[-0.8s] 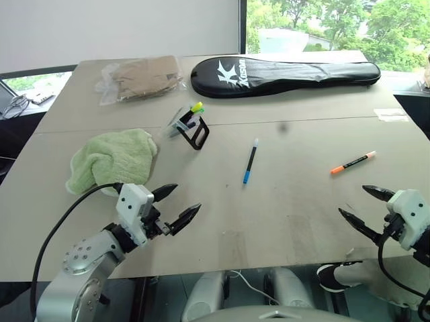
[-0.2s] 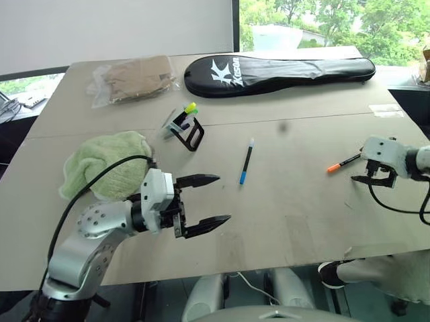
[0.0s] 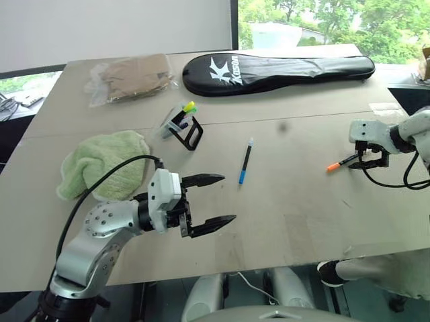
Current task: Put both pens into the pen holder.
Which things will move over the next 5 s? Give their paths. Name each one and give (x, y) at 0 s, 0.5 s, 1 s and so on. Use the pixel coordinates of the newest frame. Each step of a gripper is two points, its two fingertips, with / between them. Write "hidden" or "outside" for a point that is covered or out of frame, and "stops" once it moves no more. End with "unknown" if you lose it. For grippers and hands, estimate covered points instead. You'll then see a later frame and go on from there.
orange-capped pen: (349, 160) (336, 148) (291, 144) (260, 154) (255, 165) (236, 126) (204, 85) hidden hidden hidden hidden
blue-capped pen: (246, 161) (246, 161) (250, 160) (251, 160) (249, 160) (254, 160) (250, 160) (252, 160) stops
left gripper: (225, 177)/(236, 216) (228, 161)/(246, 184) (236, 145)/(246, 152) (243, 144)/(247, 145) (248, 150)/(251, 152) (232, 111)/(235, 113) (209, 69)/(212, 72) (216, 79)/(231, 89) (222, 89)/(249, 105) (235, 113)/(272, 124) (239, 130)/(270, 137)
right gripper: (355, 150)/(348, 166) (338, 145)/(335, 152) (291, 144)/(289, 148) (260, 156)/(258, 160) (255, 166)/(253, 171) (269, 148)/(259, 168) (286, 125)/(273, 147) (287, 128)/(274, 149) (288, 131)/(275, 152) (301, 137)/(288, 159) (322, 150)/(308, 172)

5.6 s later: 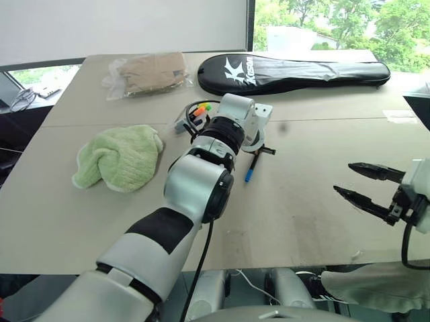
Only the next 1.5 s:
blue-capped pen: (255, 160) (243, 141) (227, 117) (212, 93)
left gripper: (243, 152)/(267, 153) (237, 132)/(254, 135) (228, 108)/(239, 112) (219, 85)/(223, 89)
right gripper: (348, 165)/(333, 187) (338, 157)/(324, 179) (329, 148)/(316, 170) (320, 139)/(308, 162)

